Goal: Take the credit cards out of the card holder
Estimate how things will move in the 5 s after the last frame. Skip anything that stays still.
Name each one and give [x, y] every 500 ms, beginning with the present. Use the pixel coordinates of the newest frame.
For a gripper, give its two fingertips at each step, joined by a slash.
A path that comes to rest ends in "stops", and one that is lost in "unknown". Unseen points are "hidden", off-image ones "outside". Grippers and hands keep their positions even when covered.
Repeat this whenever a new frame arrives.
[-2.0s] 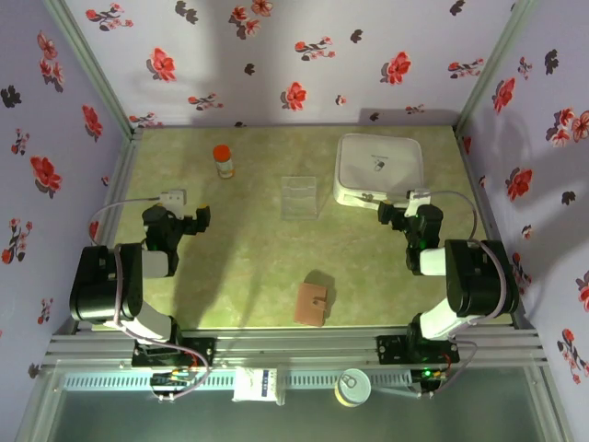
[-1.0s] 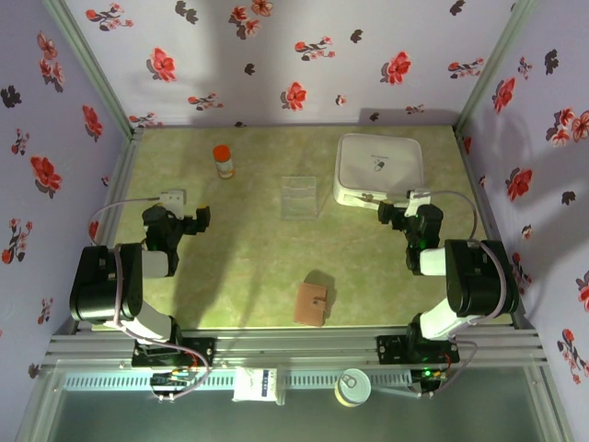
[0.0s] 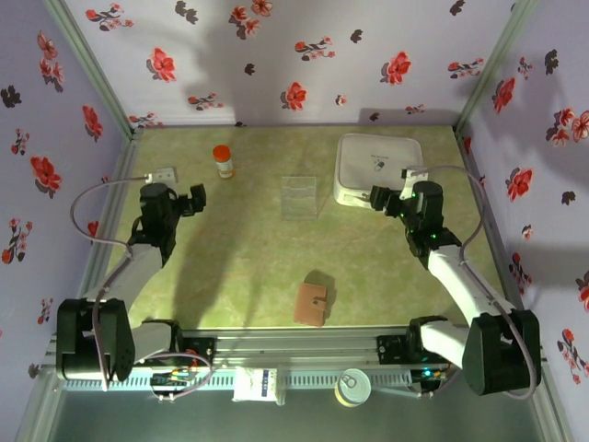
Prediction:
brown leather card holder: [311, 304] [311, 304] [311, 304] [311, 305] [309, 306] [311, 301] [313, 274] [311, 267] [308, 267] [304, 270] [300, 274]
robot's left gripper: [162, 189]/[195, 184] [190, 203]/[218, 197] [188, 206]/[219, 199] [173, 212]/[205, 204] [171, 212]/[202, 203] [169, 212]/[199, 202] [164, 212]/[195, 202] [164, 212]/[195, 201] [164, 212]/[195, 201] [164, 212]/[195, 201] [170, 213]/[198, 202]
robot's right gripper: [377, 188]/[404, 189] [340, 217]/[362, 221] [311, 266]/[341, 269] [291, 294]/[325, 298] [293, 298]/[323, 302] [298, 296]/[322, 299] [302, 264]/[324, 264] [292, 255]/[319, 251] [281, 255]/[308, 249] [286, 271]/[316, 263] [281, 273]/[313, 270]

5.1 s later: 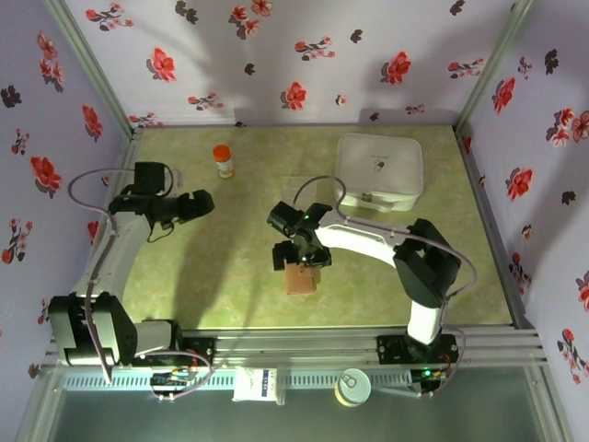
brown leather card holder: [299, 275] [299, 275] [299, 275] [299, 275] [298, 275] [298, 275] [298, 275] [298, 275] [300, 272] [304, 266] [297, 263]
robot's left gripper: [182, 215]/[208, 204] [255, 243]/[262, 238] [277, 250]/[279, 249] [282, 252]/[282, 251] [285, 258]/[285, 258] [289, 265]/[289, 265] [289, 265]/[289, 265] [289, 265]/[289, 265] [289, 265]/[290, 264] [266, 242]/[269, 239] [259, 241]/[262, 239]
robot's right gripper: [283, 267]/[315, 264] [297, 265]/[313, 264] [297, 274]/[308, 273] [294, 275]/[305, 274] [296, 275]/[303, 274] [299, 274]/[303, 274] [314, 268]/[320, 268] [312, 273]/[317, 273] [313, 275]/[315, 275] [318, 265]/[320, 265] [308, 251]/[310, 251]

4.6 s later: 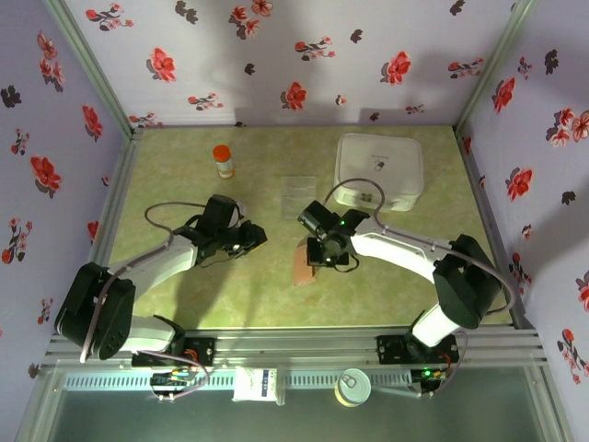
brown leather card holder: [305, 264] [295, 263] stops
robot's left gripper: [262, 240]/[266, 237] [258, 240]/[262, 238] [265, 244]/[266, 243] [271, 254]/[271, 254] [273, 257]/[273, 257] [266, 257]/[266, 257] [265, 257]/[265, 257] [265, 257]/[265, 257] [264, 257]/[264, 257] [265, 240]/[265, 240] [274, 249]/[274, 249]
robot's right gripper: [317, 261]/[319, 261] [303, 251]/[305, 251] [303, 253]/[304, 253] [326, 260]/[327, 259] [327, 264]/[329, 264] [320, 265]/[321, 265] [322, 266]/[323, 266] [325, 265]/[332, 264] [331, 269]/[342, 268] [328, 253]/[342, 253] [290, 250]/[302, 251]

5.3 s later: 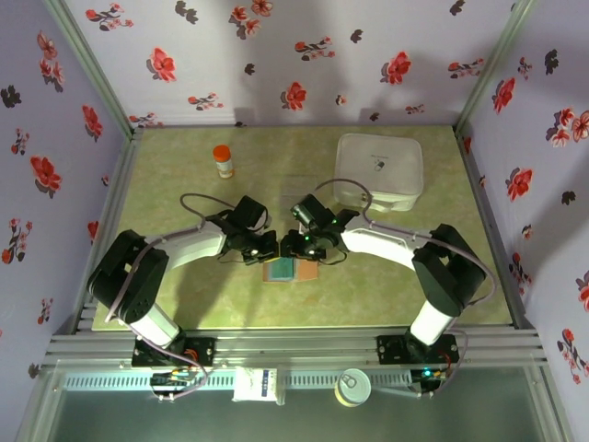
teal credit card: [283, 263] [283, 263] [283, 263] [285, 263] [287, 263] [288, 263] [290, 263] [295, 251] [300, 239] [304, 225] [303, 204]
robot's left gripper: [279, 254]/[279, 254] [278, 255]/[278, 255] [276, 256]/[276, 256] [275, 255]/[275, 255] [274, 256]/[274, 256] [278, 256]/[278, 256] [279, 258]/[279, 258] [279, 258]/[279, 258] [279, 256]/[280, 256] [271, 248]/[274, 247] [257, 251]/[260, 249]
robot's right gripper: [284, 254]/[295, 255] [284, 258]/[291, 259] [284, 261]/[290, 262] [287, 261]/[294, 262] [290, 260]/[297, 262] [294, 261]/[302, 262] [292, 261]/[298, 263] [295, 258]/[296, 259] [305, 252]/[306, 252] [304, 219]/[305, 219] [297, 196]/[297, 195]

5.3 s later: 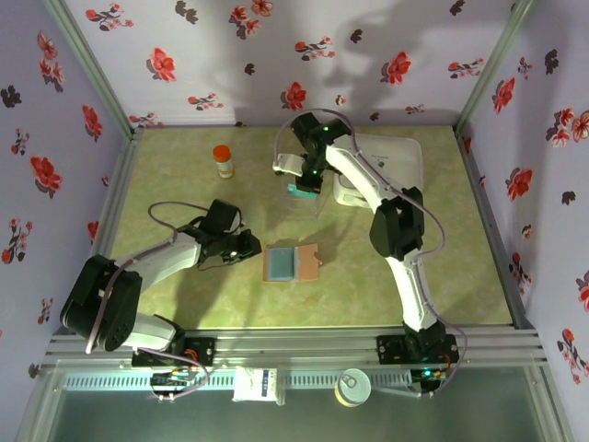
teal credit card: [302, 191] [302, 202] [302, 208] stops
robot's left gripper: [256, 250]/[259, 248] [256, 250]/[259, 248] [256, 250]/[258, 249] [256, 251]/[259, 250] [256, 252]/[259, 251] [257, 251]/[259, 249] [261, 252]/[264, 251] [268, 260]/[269, 259] stops
robot's right gripper: [300, 190]/[301, 189] [300, 201]/[300, 201] [299, 207]/[299, 207] [299, 209]/[299, 209] [298, 211]/[299, 207] [302, 193]/[302, 192] [299, 195]/[300, 194] [289, 226]/[292, 226] [279, 256]/[287, 257] [279, 262]/[285, 263] [283, 264]/[290, 265]

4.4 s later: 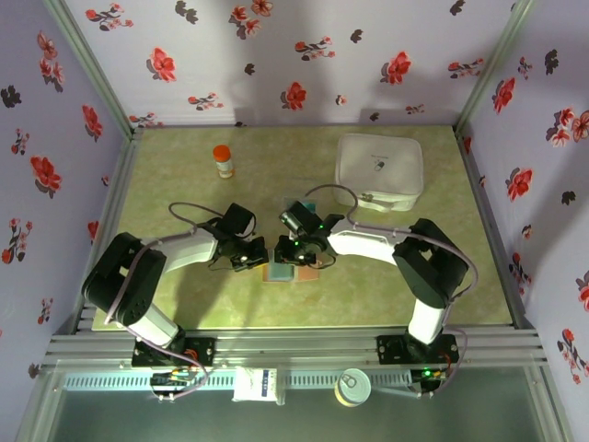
robot's left gripper: [267, 260]/[267, 260] [266, 261]/[266, 261] [266, 260]/[266, 260] [268, 253]/[268, 253] [274, 258]/[275, 258] [279, 254]/[279, 254] [295, 250]/[295, 250] [308, 254]/[309, 254] [285, 245]/[285, 244] [272, 257]/[272, 257] [272, 258]/[272, 258]
robot's right gripper: [277, 260]/[284, 261] [281, 263]/[288, 264] [290, 264]/[295, 265] [291, 265]/[296, 266] [292, 265]/[296, 266] [295, 260]/[301, 262] [314, 253]/[322, 254] [322, 254]/[329, 255] [301, 251]/[308, 252] [283, 260]/[290, 261] [281, 262]/[288, 263]

